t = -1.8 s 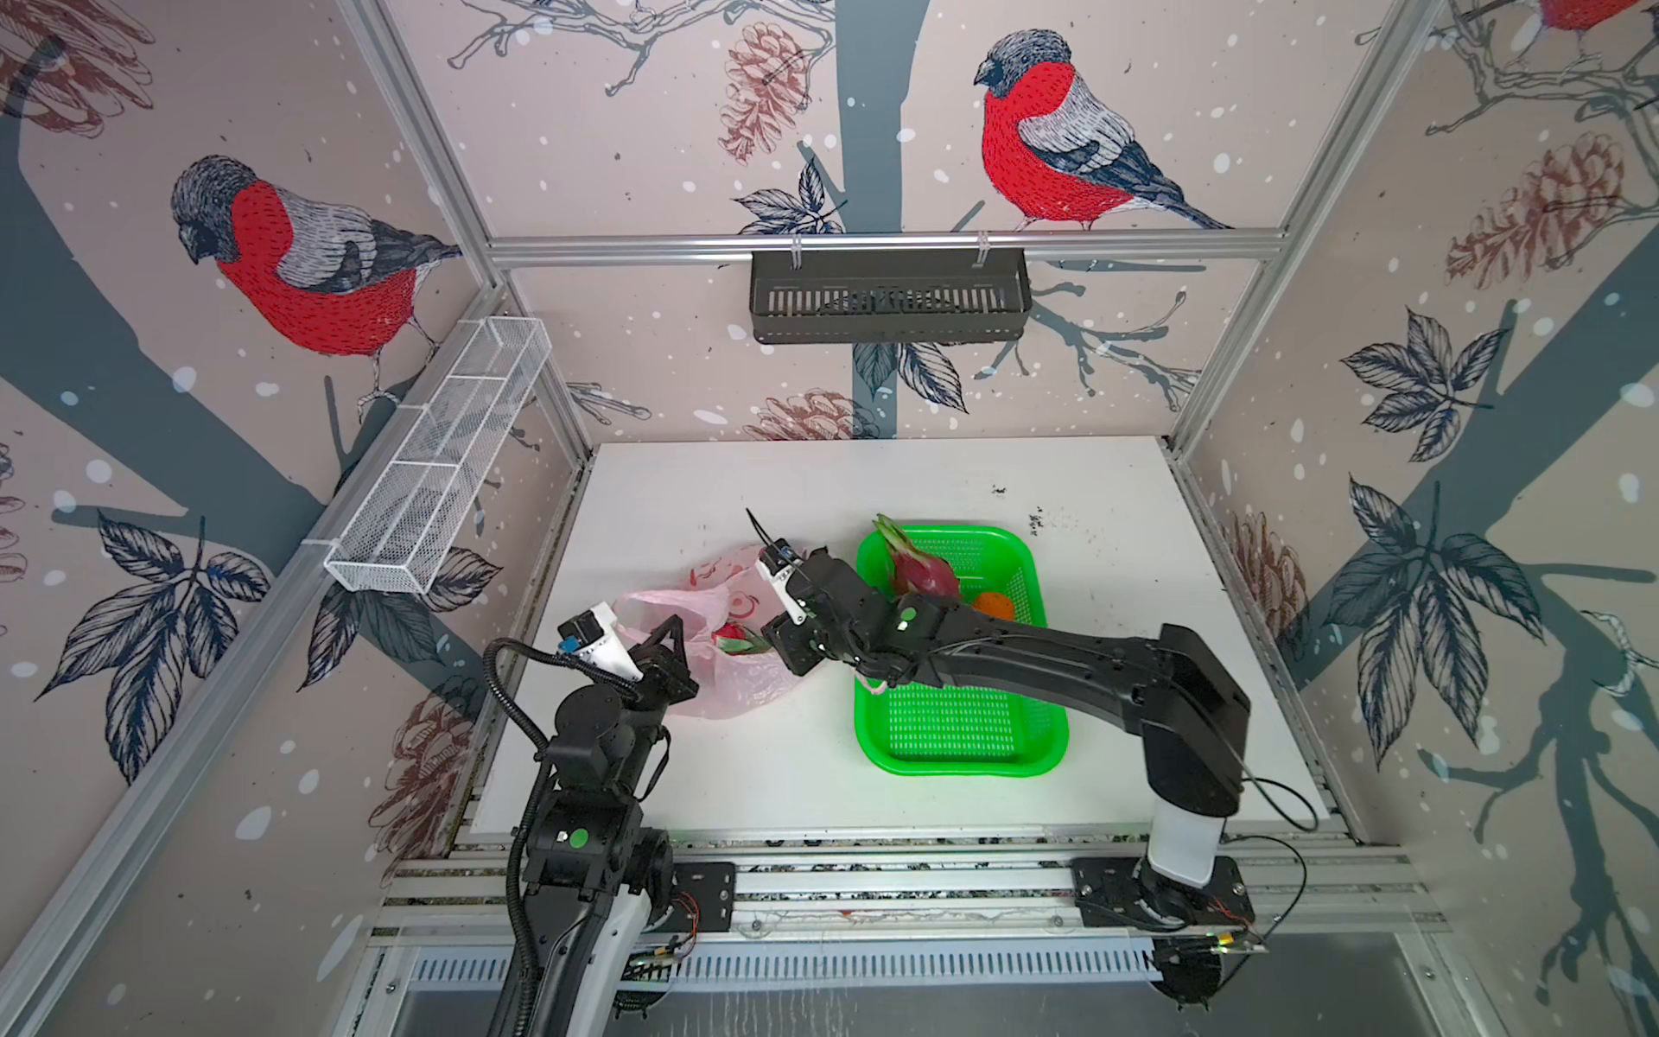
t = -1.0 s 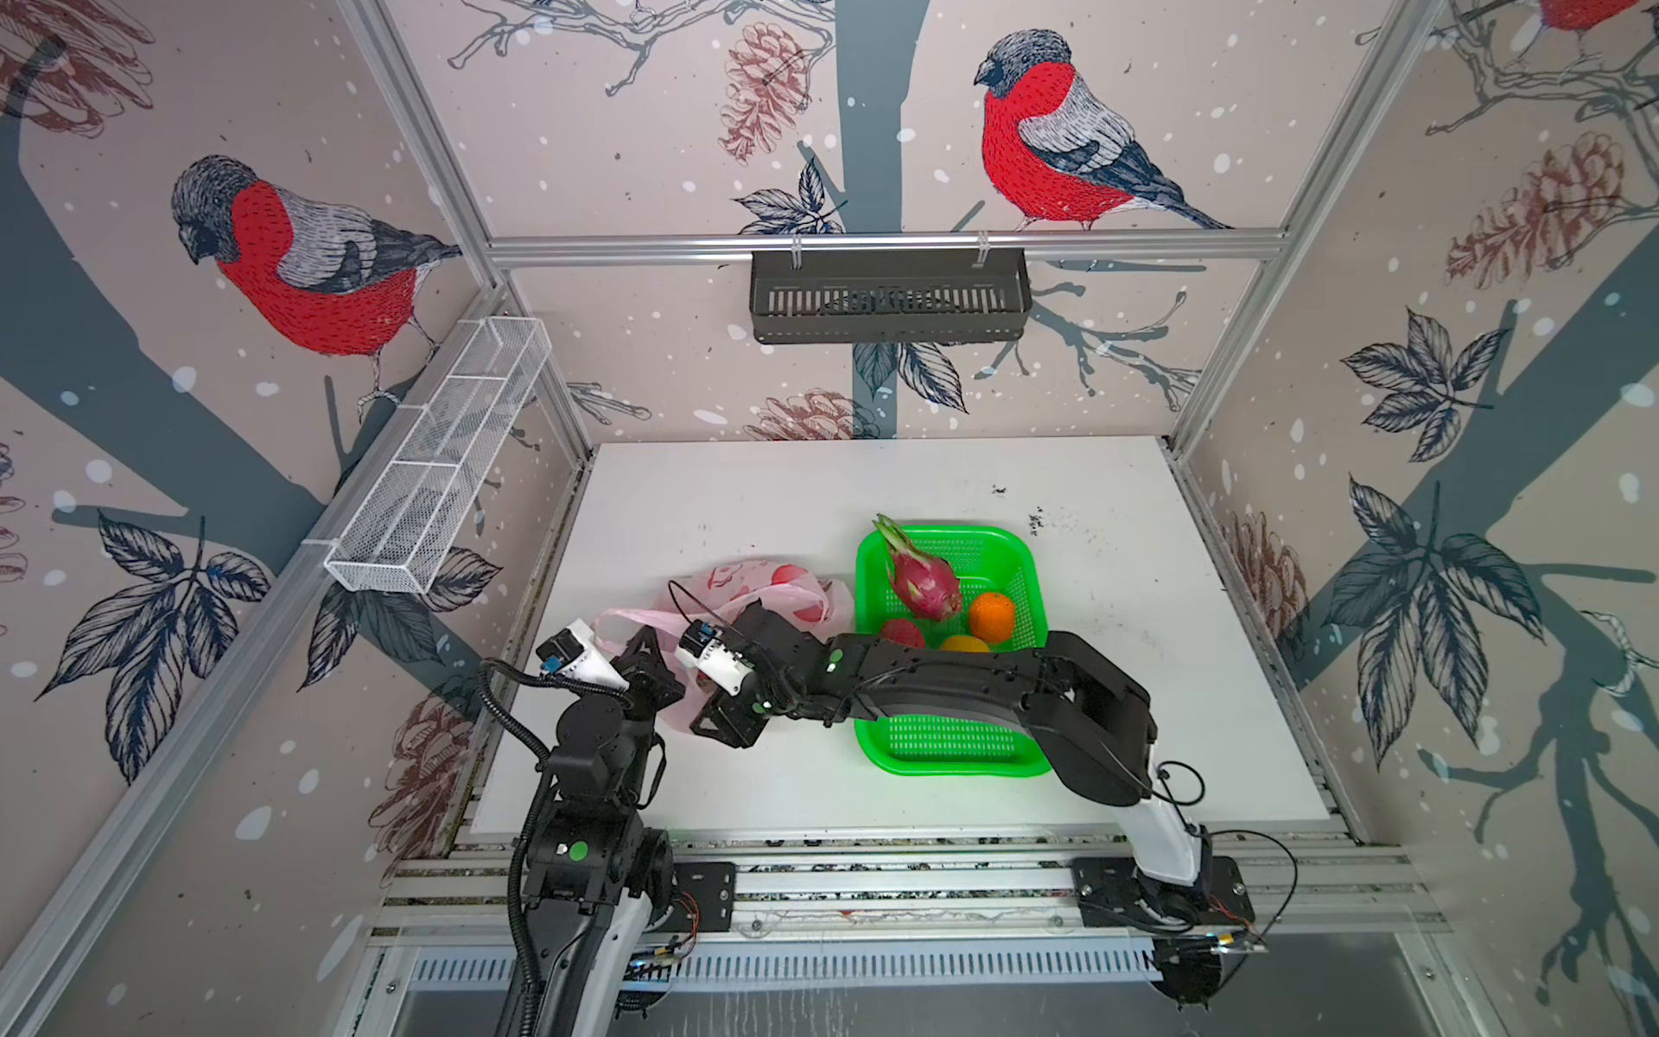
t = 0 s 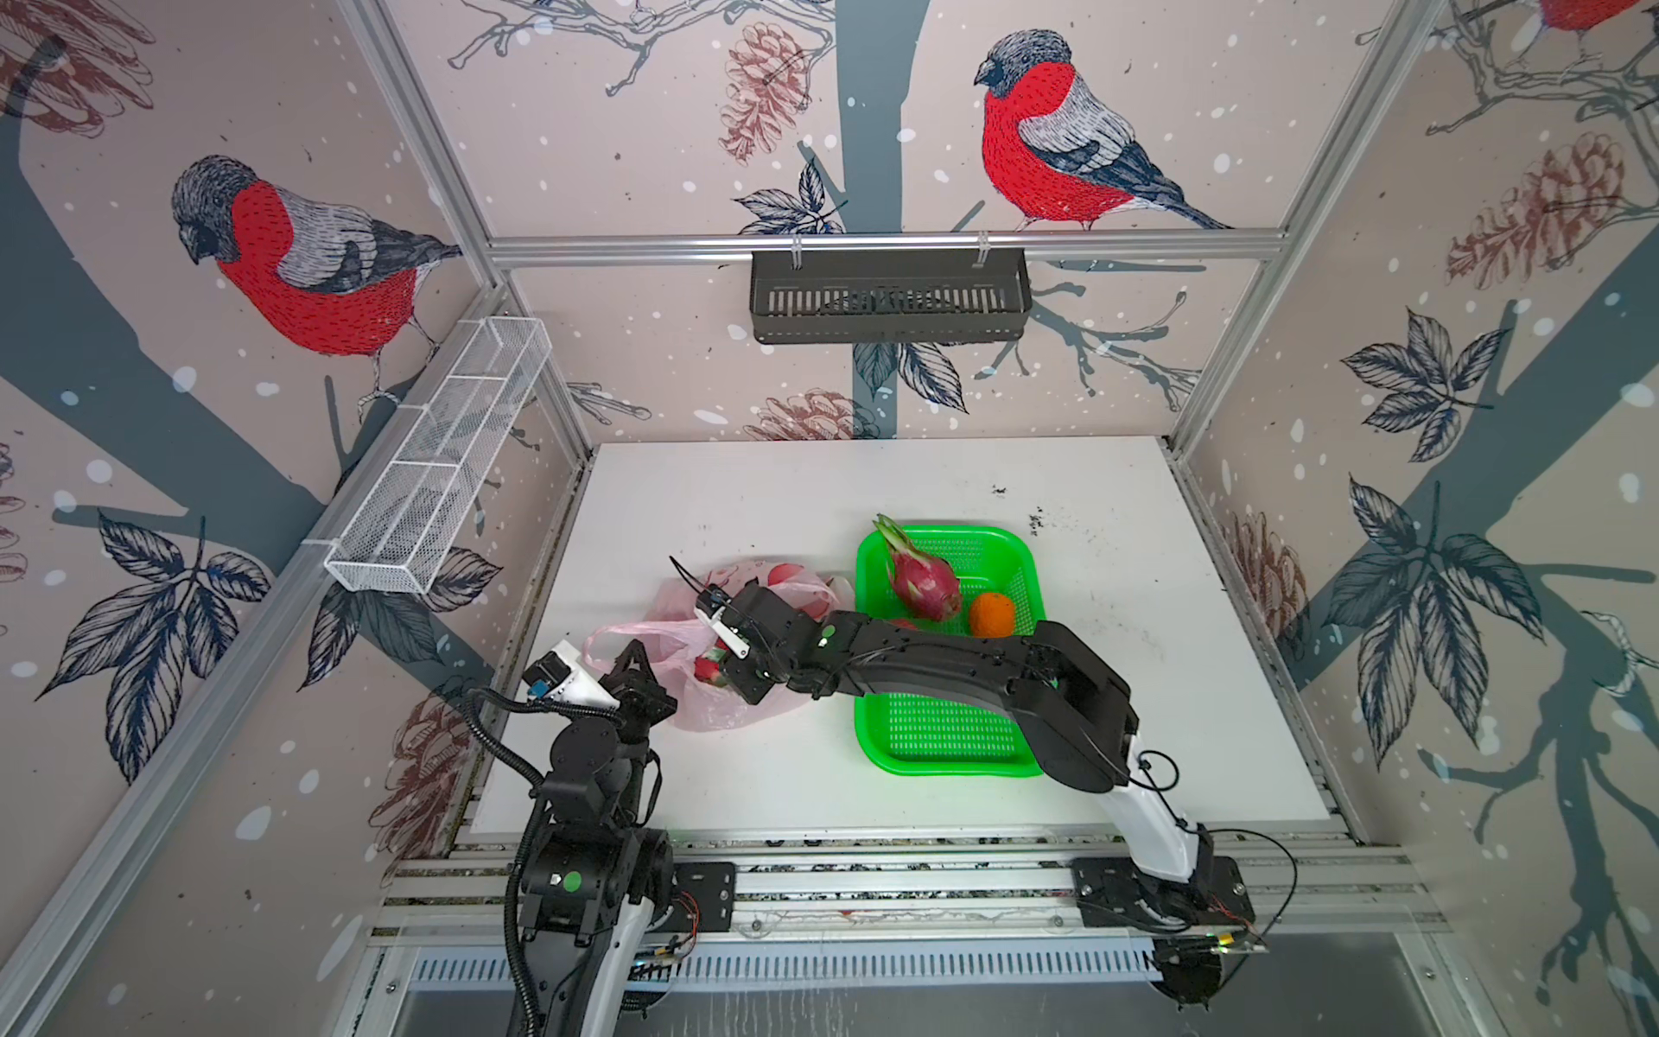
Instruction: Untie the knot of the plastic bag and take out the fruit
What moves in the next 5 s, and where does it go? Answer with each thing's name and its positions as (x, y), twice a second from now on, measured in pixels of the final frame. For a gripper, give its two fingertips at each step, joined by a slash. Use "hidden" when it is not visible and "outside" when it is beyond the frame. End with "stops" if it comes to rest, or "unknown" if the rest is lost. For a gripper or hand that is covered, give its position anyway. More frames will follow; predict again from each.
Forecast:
red dragon fruit: (741, 653) (741, 653) (742, 653) (746, 654) (753, 657) (763, 660) (767, 664) (768, 662) stops
robot's right gripper: (721, 669)/(738, 651) (713, 663)/(726, 649) (717, 665)/(724, 657) (720, 663)/(722, 661) (730, 662)/(731, 660) (762, 677)/(764, 675) (763, 682)/(777, 667) (726, 667)/(771, 624) (726, 659)/(775, 620) (722, 657)/(769, 626) (740, 656)/(778, 631)

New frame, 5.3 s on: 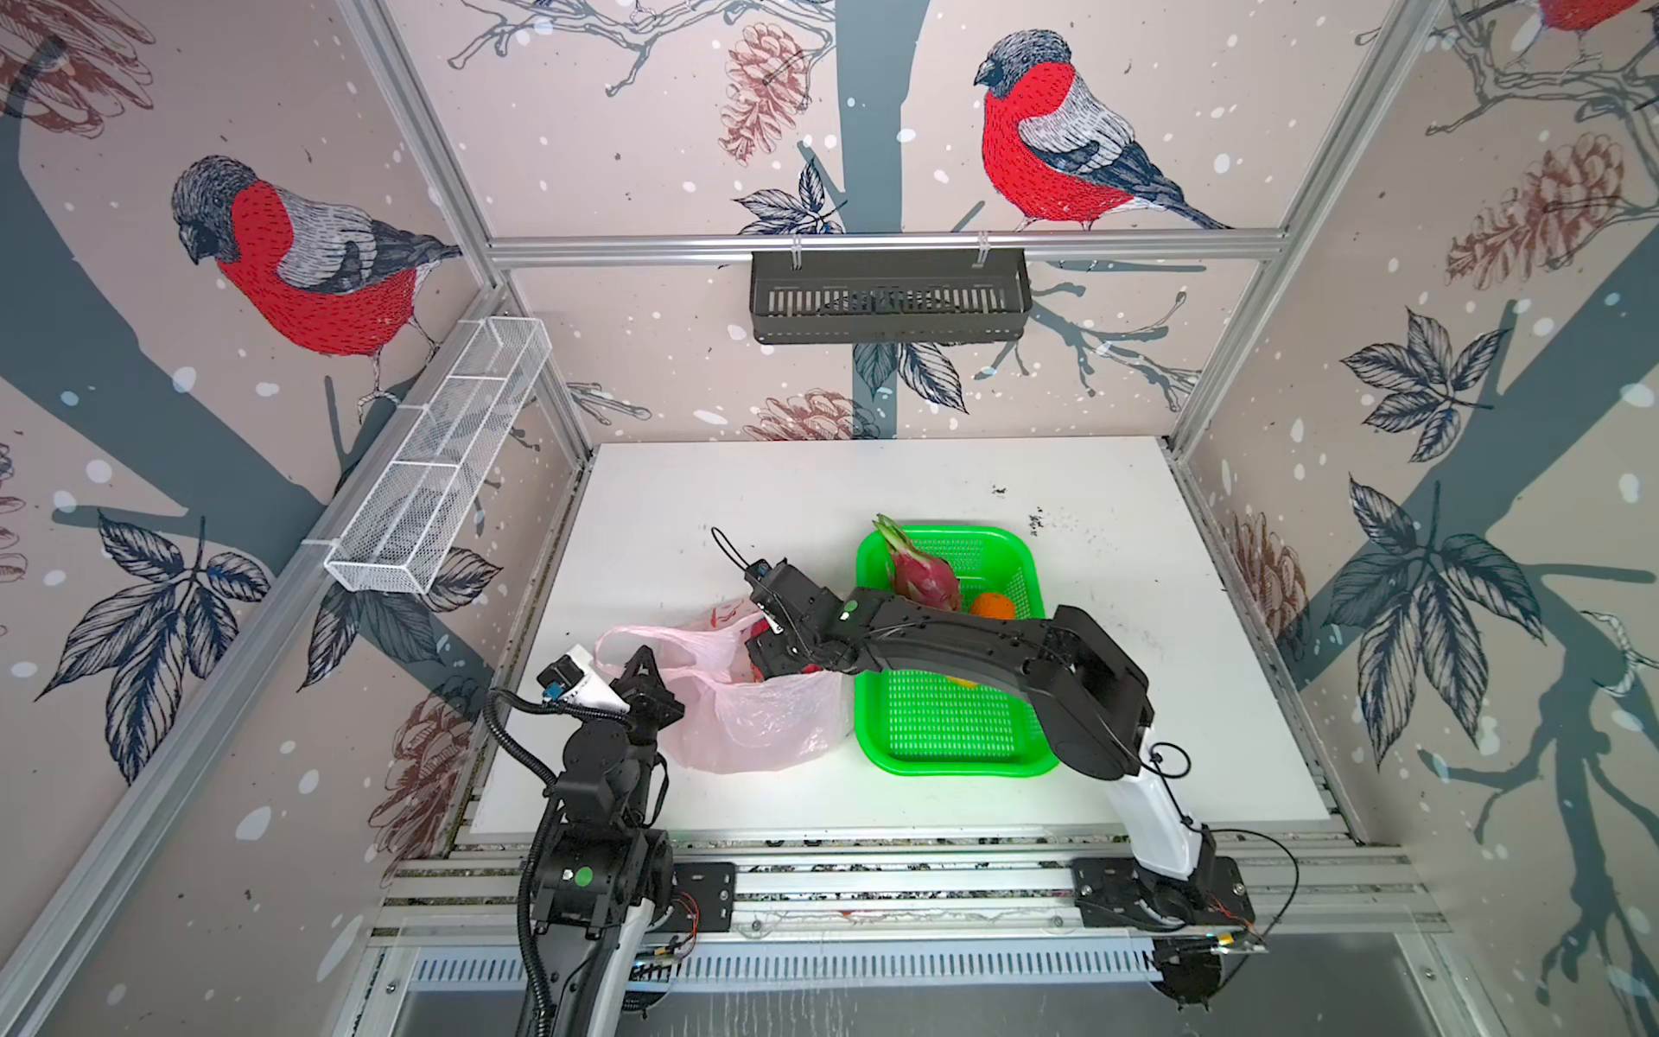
pink plastic bag: (739, 679) (739, 677) (741, 677) (744, 677) (750, 677) (752, 677) (752, 670) (752, 660) stops
red dragon fruit: (785, 651) (790, 641) (780, 643) (775, 632) (777, 622) (769, 601) (759, 565) (769, 522) (868, 504) (936, 563) (938, 615)
robot's left gripper: (645, 649)/(646, 649) (644, 648)/(645, 648) (660, 641)/(661, 641) (661, 626)/(662, 626) (659, 622)/(660, 621) (657, 621)/(657, 621) (649, 626)/(650, 625) (647, 620)/(647, 619) (648, 603)/(649, 603) stops
robot's right gripper: (754, 656)/(792, 631) (757, 640)/(797, 615) (748, 645)/(787, 615) (743, 644)/(782, 611) (745, 630)/(786, 597) (738, 600)/(781, 569) (724, 560)/(771, 531) (732, 514)/(784, 488) (841, 492)/(896, 475) (908, 556)/(960, 541) (908, 612)/(954, 588)

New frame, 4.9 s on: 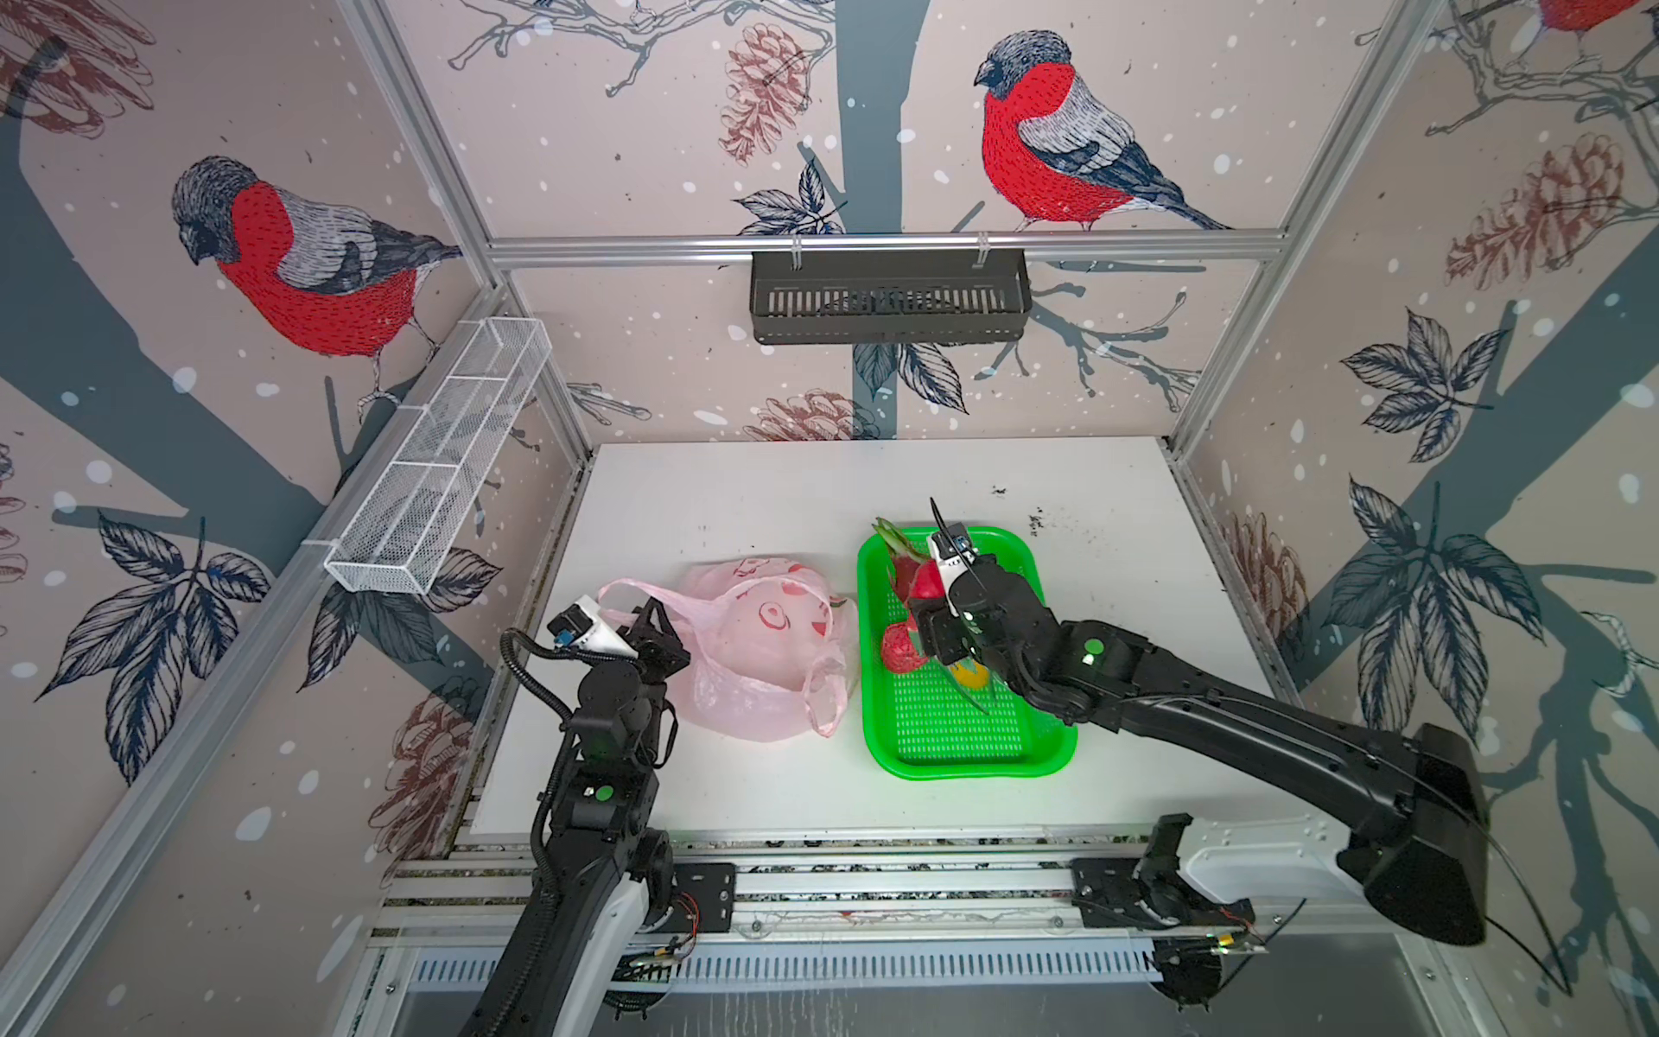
red dragon fruit: (941, 607) (929, 639) (915, 656) (915, 668) (915, 679) stops
robot's left gripper: (640, 607)/(655, 598) (632, 610)/(658, 592) (613, 618)/(662, 586) (596, 622)/(652, 585) (582, 629)/(640, 590) (574, 634)/(633, 593) (565, 635)/(625, 593) (565, 635)/(625, 593) (565, 631)/(625, 590) (565, 605)/(627, 567) (602, 552)/(666, 523)
robot's right gripper: (912, 602)/(960, 581) (898, 633)/(940, 603) (892, 654)/(929, 620) (890, 672)/(924, 637) (894, 691)/(925, 656) (887, 690)/(918, 655) (883, 691)/(919, 652) (886, 698)/(927, 652) (884, 687)/(929, 639) (896, 646)/(948, 605) (1020, 555)/(1083, 557)

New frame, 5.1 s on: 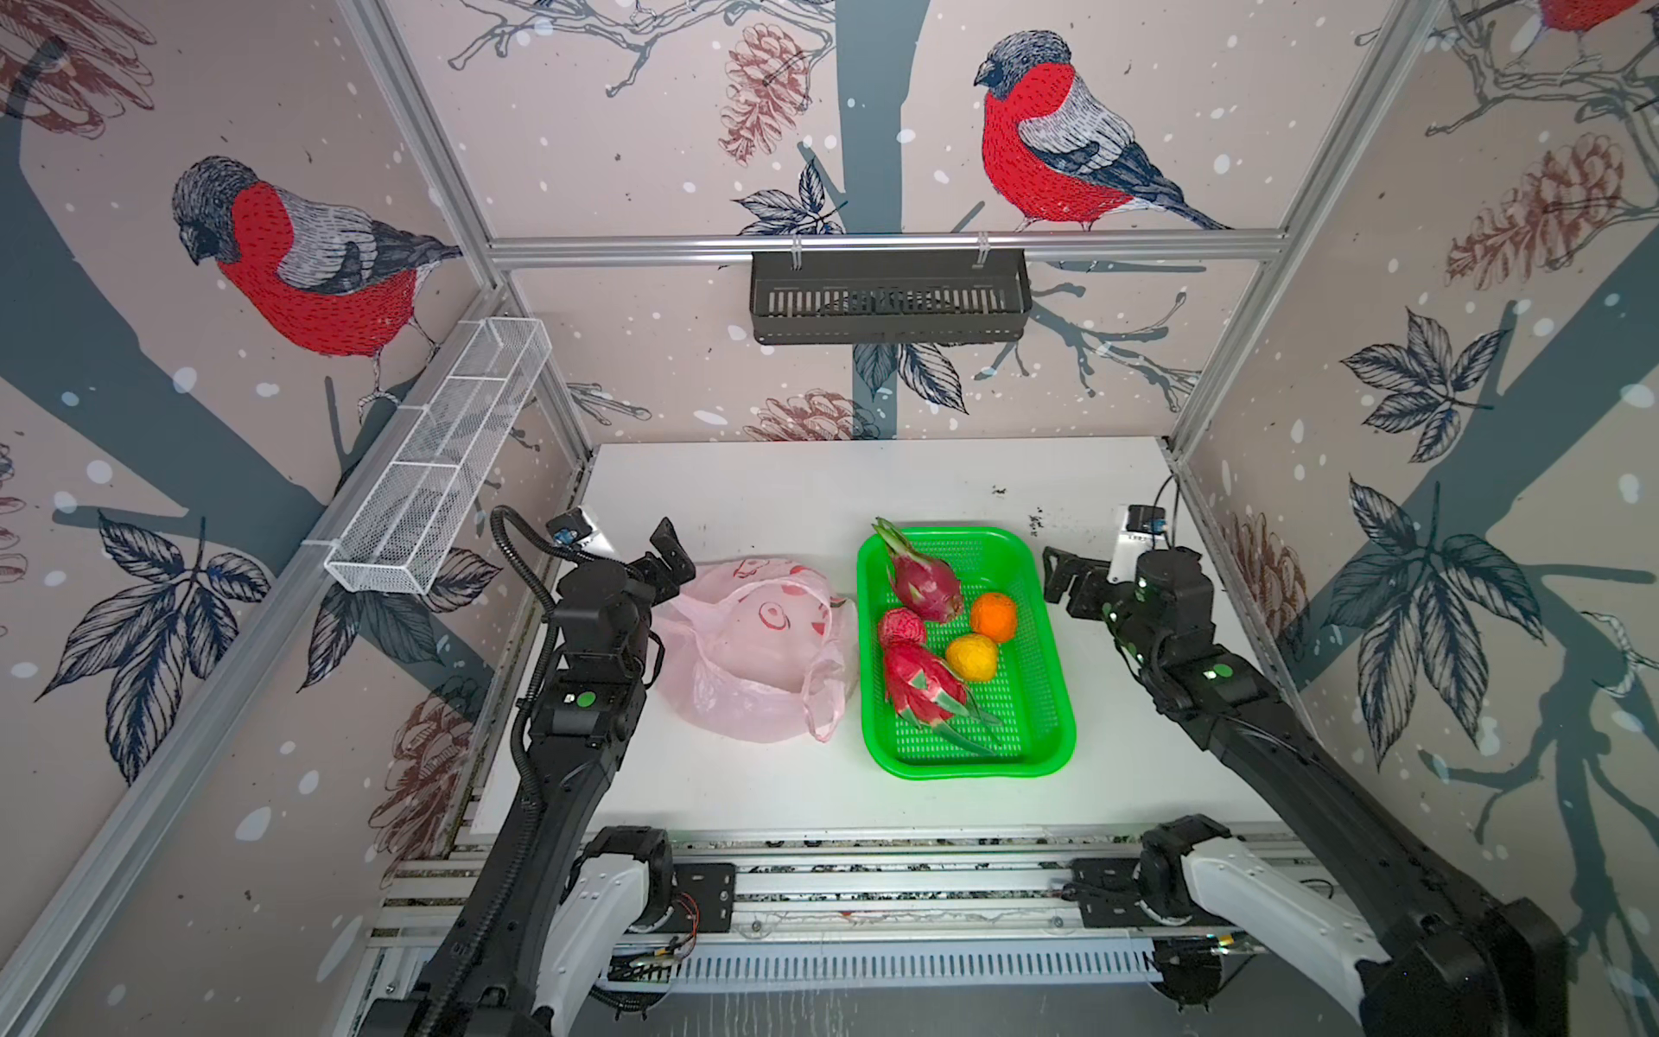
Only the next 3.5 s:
robot's left gripper: (601, 551)/(665, 522) (607, 583)/(669, 557) (605, 614)/(667, 590) (611, 601)/(675, 583) (625, 597)/(689, 584) stops
robot's right gripper: (1049, 551)/(1112, 561) (1117, 566)/(1176, 594) (1142, 577)/(1206, 608) (1140, 582)/(1206, 610) (1137, 587)/(1203, 614) (1128, 581)/(1193, 605) (1107, 574)/(1173, 592) (1107, 574)/(1173, 591)

